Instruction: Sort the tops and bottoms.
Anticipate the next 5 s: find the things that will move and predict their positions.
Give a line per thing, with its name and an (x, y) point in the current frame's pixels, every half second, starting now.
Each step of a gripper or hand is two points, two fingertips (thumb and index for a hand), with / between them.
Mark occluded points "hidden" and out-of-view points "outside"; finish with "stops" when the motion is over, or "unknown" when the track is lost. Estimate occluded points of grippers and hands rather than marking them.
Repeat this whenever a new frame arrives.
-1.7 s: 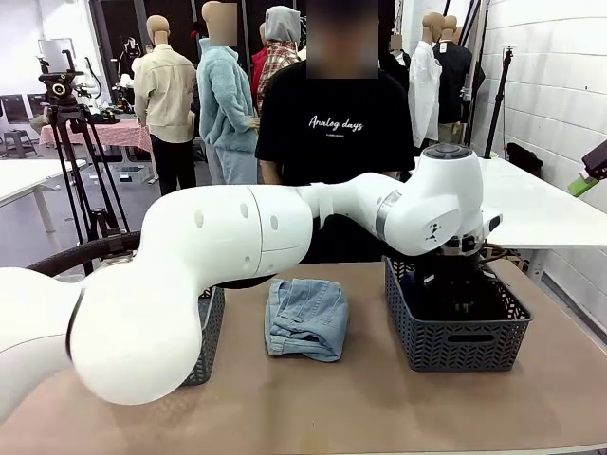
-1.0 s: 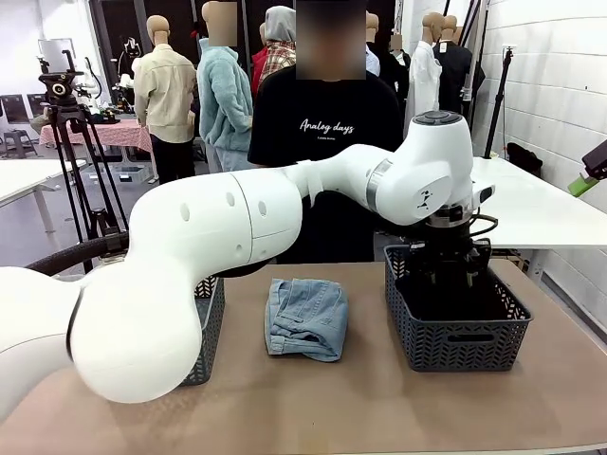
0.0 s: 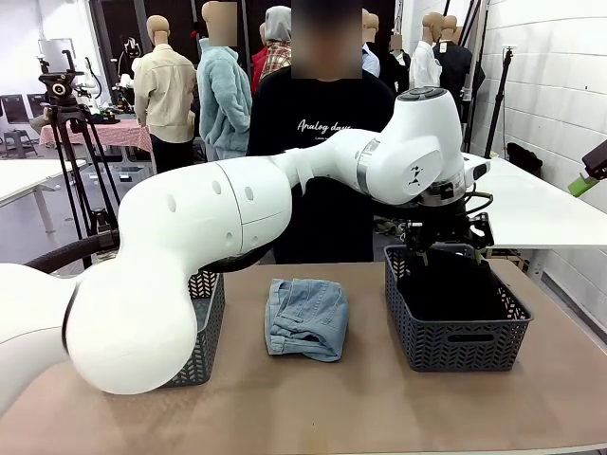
robot's left gripper: (478, 259)/(431, 261) (478, 259)/(431, 261) (478, 259)/(431, 261) (460, 212)/(415, 214) (397, 207)/(358, 200) (358, 242)/(320, 228) (361, 260)/(322, 245) (325, 298)/(286, 288) (326, 296)/(287, 294) (330, 300)/(292, 298) (336, 299)/(297, 298)

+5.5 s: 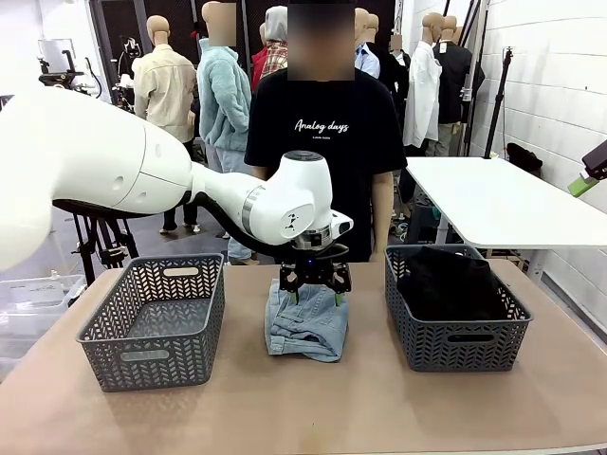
robot's left gripper: (336, 304)/(298, 302) (337, 303)/(298, 301) (317, 284)/(280, 282) (259, 258)/(223, 258) (250, 252)/(215, 252) (202, 248)/(173, 245) (186, 254)/(157, 248) stops
robot's right gripper: outside/(573, 193) outside/(573, 193) outside/(574, 194) outside/(574, 193) outside/(574, 194) outside/(574, 194) outside/(574, 194) (559, 184)/(531, 169) (404, 227)/(386, 208) (367, 258)/(342, 255) (372, 243)/(344, 239)

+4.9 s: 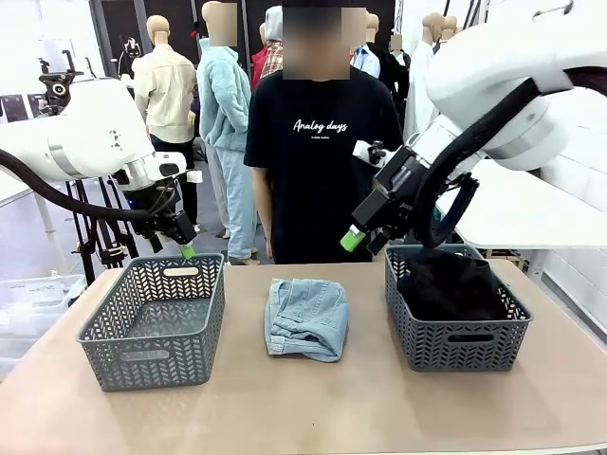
light blue denim shorts: (306, 319) (306, 319) (306, 319) (306, 319) (306, 319) (306, 319) (306, 319) (306, 319) (307, 319) (308, 310) (314, 287)
hand on the left: (273, 250)/(270, 259) (273, 250)/(270, 259) (274, 250)/(271, 259) (275, 249)/(273, 258) (279, 248)/(276, 257) (285, 246)/(282, 255) (289, 245)/(286, 253) (291, 245)/(288, 253) (294, 245)/(291, 254) (298, 247)/(295, 256) (302, 248)/(299, 258)
hand on the right: (373, 261)/(377, 269) (373, 261)/(377, 269) (375, 261)/(378, 269) (376, 261)/(379, 269) (379, 260)/(383, 269) (384, 260)/(389, 268) outside outside outside outside outside
robot's right gripper: (371, 250)/(345, 245) (338, 258)/(307, 268) (328, 287)/(296, 298) (329, 294)/(295, 301) (339, 291)/(305, 300) (339, 290)/(305, 299) (340, 288)/(304, 293) (341, 300)/(306, 305) (336, 305)/(316, 308) (332, 306)/(326, 307) (340, 263)/(334, 263)

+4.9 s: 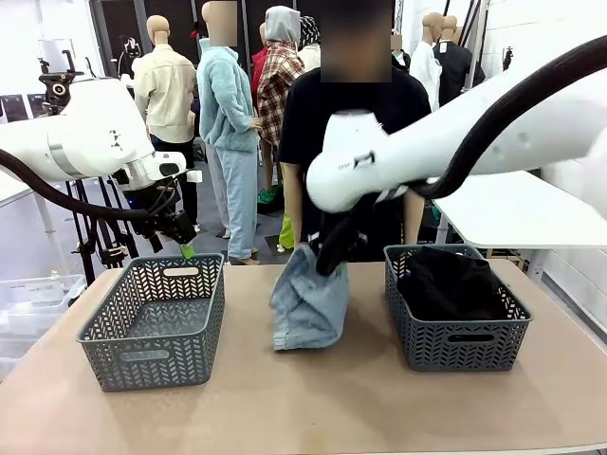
light blue denim shorts: (310, 299) (330, 240) (325, 234) (320, 228) (316, 224) (316, 224) (316, 224) (331, 203) (356, 168) (385, 153) (431, 219)
hand on the right: outside outside outside outside (413, 235)/(415, 247) (439, 168)/(446, 185) (451, 151)/(462, 175) (453, 155)/(464, 182) (457, 153)/(468, 180) (459, 152)/(470, 178) outside
robot's right gripper: (337, 278)/(331, 278) (345, 204)/(338, 204) (336, 185)/(329, 184) (335, 186)/(329, 186) (336, 186)/(329, 186) (335, 186)/(329, 186) (335, 186)/(329, 186) (335, 186)/(329, 186) (343, 166)/(336, 166) (409, 101)/(401, 100) (459, 182)/(451, 180)

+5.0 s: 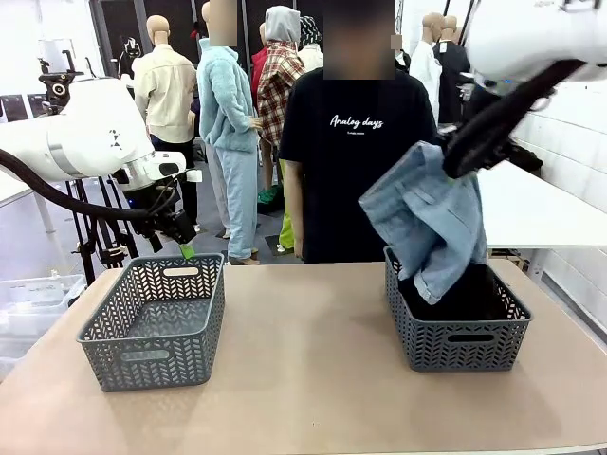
light blue denim shorts: (431, 219) (448, 228) (450, 238) (447, 265) (444, 273) (443, 279) (439, 284) (439, 284) (439, 284) (439, 282) (442, 278)
robot's right gripper: (459, 182)/(451, 180) (490, 195)/(482, 193) (484, 211)/(476, 210) (461, 256)/(454, 255) (455, 263)/(448, 262) (447, 290)/(440, 289) (445, 302)/(438, 301) (445, 301)/(438, 300) (445, 301)/(438, 300) (444, 298)/(437, 297) (449, 279)/(435, 277)

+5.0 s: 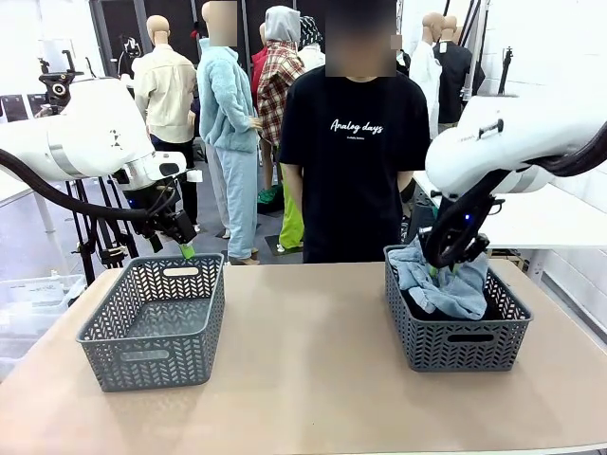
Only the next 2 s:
robot's right gripper: (449, 279)/(435, 277) (464, 244)/(428, 239) (472, 233)/(428, 228) stops

